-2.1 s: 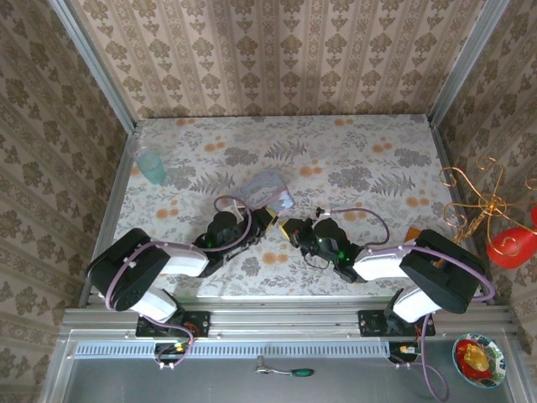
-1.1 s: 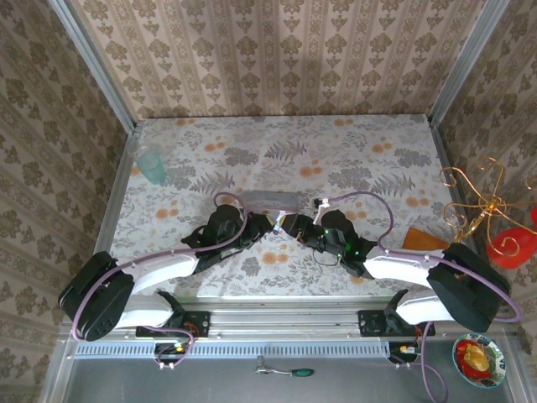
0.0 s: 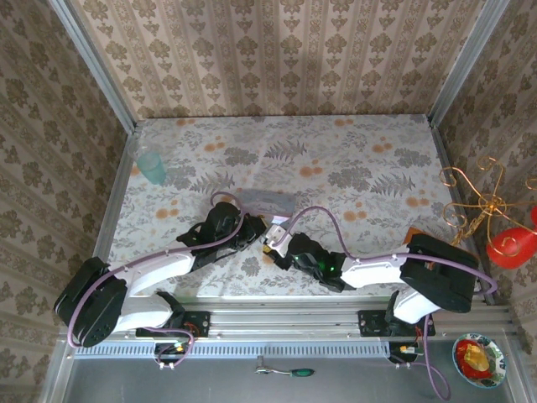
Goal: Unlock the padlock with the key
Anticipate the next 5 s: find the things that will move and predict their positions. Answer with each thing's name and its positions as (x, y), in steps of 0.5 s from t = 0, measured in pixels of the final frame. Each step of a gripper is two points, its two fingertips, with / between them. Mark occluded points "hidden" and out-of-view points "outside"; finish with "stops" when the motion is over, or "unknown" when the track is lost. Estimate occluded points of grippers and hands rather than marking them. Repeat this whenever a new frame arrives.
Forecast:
light blue tin box: (266, 207) (267, 207) (268, 207) (271, 207) (274, 207) (274, 204) (272, 201) (272, 199) stops
robot's left gripper: (264, 227)/(266, 226) (265, 228)/(267, 226) (267, 231)/(269, 230) (269, 233)/(271, 232) (269, 237)/(275, 235) (244, 224)/(259, 221) (241, 205)/(259, 203) (241, 199)/(258, 197) (236, 206)/(253, 205) stops
robot's right gripper: (266, 244)/(273, 235) (268, 236)/(270, 233) (267, 243)/(268, 242) (270, 245)/(280, 239) (282, 242)/(292, 239) (278, 242)/(289, 239) (272, 237)/(285, 231) (272, 234)/(285, 228) (277, 223)/(289, 219) (272, 233)/(284, 228) (274, 230)/(275, 229)

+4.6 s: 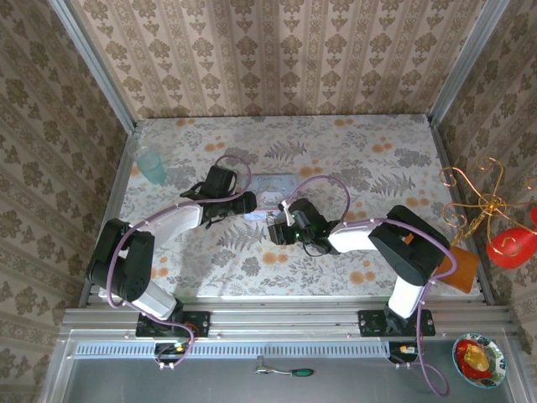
small black padlock: (273, 223) hidden hidden hidden hidden hidden hidden hidden hidden hidden (304, 232)
robot's left gripper: (235, 205)/(252, 203) (236, 205)/(252, 203) (244, 211)/(260, 208) (245, 211)/(260, 208) (237, 208)/(254, 206) (250, 191)/(269, 194) (252, 192)/(271, 195) (255, 194)/(274, 197) (254, 195)/(272, 197) (253, 195)/(271, 197) (244, 200)/(264, 203)
robot's right gripper: (272, 232)/(283, 228) (275, 230)/(276, 229) (287, 223)/(289, 223) (287, 211)/(289, 211) (292, 221)/(294, 221) (297, 220)/(298, 220) (298, 216)/(300, 216) (300, 209)/(302, 210) (309, 200)/(310, 201) (311, 216)/(313, 217) (304, 228)/(310, 230)

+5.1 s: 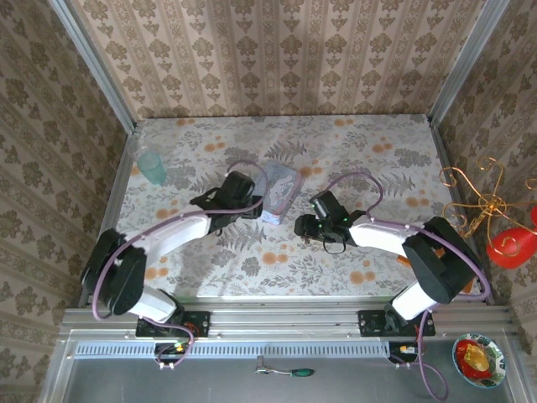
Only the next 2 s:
robot's left gripper: (234, 200)/(256, 203) (172, 200)/(204, 199) (164, 204)/(195, 206) (161, 194)/(190, 195) (157, 193)/(187, 191)
robot's right gripper: (300, 228)/(316, 231) (318, 203)/(348, 194) (346, 205)/(375, 196) (351, 194)/(378, 188) (357, 187)/(385, 185)

